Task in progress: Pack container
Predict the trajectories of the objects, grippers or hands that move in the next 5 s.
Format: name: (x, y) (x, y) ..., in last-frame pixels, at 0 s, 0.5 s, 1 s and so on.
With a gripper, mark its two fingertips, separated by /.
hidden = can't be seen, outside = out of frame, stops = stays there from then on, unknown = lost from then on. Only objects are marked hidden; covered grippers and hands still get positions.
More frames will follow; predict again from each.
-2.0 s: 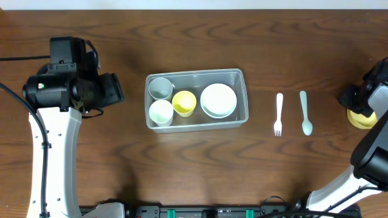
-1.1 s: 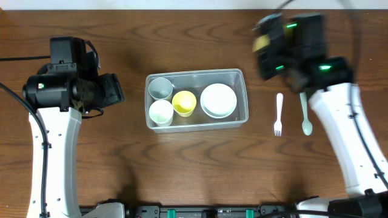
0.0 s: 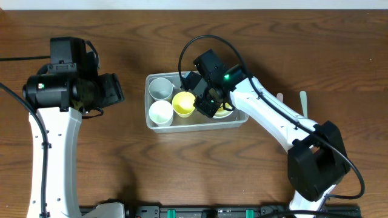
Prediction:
robot's right gripper: (200, 110)/(202, 107) (204, 108)/(206, 105) (209, 107)/(211, 104) (214, 103)/(214, 103) (213, 106)/(218, 100) (213, 102)/(214, 101) (276, 65)/(296, 65) (312, 110)/(333, 114) (300, 126)/(320, 130) (297, 130)/(317, 134) (299, 128)/(314, 132)

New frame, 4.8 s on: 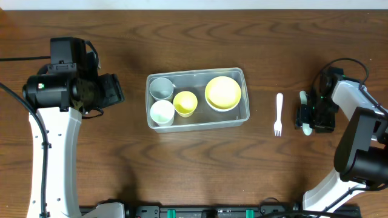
mint green spoon: (306, 114) (306, 114) (306, 114) (307, 110) (247, 81) (211, 92) (200, 114) (203, 115) (205, 117) (206, 119) (207, 120)
robot's right gripper: (297, 130)/(316, 133) (302, 128)/(312, 130) (303, 128)/(311, 130) (303, 122)/(312, 124) (265, 72)/(273, 68) (212, 109)/(213, 100) (218, 123)/(218, 115) (220, 118)/(220, 110) (220, 115)/(221, 107) (221, 121)/(221, 101) (216, 120)/(222, 98)

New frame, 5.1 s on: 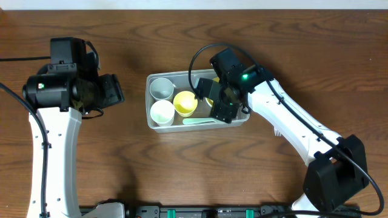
robot's right gripper: (214, 118)/(221, 96) (229, 94)/(255, 85) (270, 85)/(300, 94) (265, 112)/(293, 122) (261, 114)/(289, 117) (271, 114)/(297, 119) (269, 116)/(294, 119) (272, 115)/(290, 117) (278, 117)/(284, 117) stops

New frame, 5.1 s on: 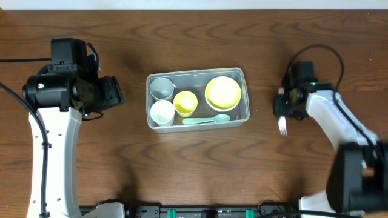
white plastic fork: (282, 112) (250, 75) hidden hidden hidden hidden (212, 121) stops
yellow cup: (185, 104) (185, 104) (187, 106) (194, 112) stops
robot's left gripper: (94, 103)/(117, 96) (94, 103)/(117, 96) (94, 105)/(117, 97) (94, 104)/(117, 97) (94, 105)/(117, 97) (94, 104)/(117, 97) (94, 105)/(117, 97) (93, 102)/(116, 95) (92, 78)/(126, 74) (96, 84)/(130, 81) (95, 123)/(129, 119)
robot's right gripper: (279, 107)/(281, 107) (218, 97)/(219, 95) (208, 122)/(209, 119) (208, 125)/(209, 119) (208, 125)/(209, 118) (204, 124)/(207, 111) (203, 120)/(206, 108) (230, 73)/(254, 64) (292, 68)/(324, 76) (296, 86)/(328, 95) (285, 117)/(318, 127)

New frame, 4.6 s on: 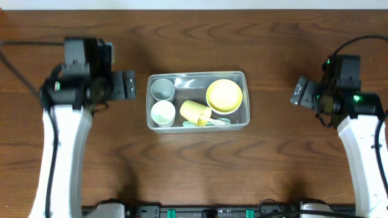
robot's left gripper: (95, 88)/(129, 86) (95, 130)/(129, 126) (95, 131)/(129, 127) (95, 131)/(129, 127) (95, 131)/(129, 126) (95, 131)/(129, 126) (95, 131)/(129, 126) (95, 131)/(129, 126) (97, 142)/(130, 138) (103, 132)/(134, 128) (98, 125)/(131, 123)
robot's right gripper: (295, 92)/(327, 102) (284, 124)/(315, 134) (284, 130)/(315, 141) (283, 131)/(315, 141) (285, 122)/(319, 123) (287, 117)/(322, 117) (285, 120)/(318, 120) stops

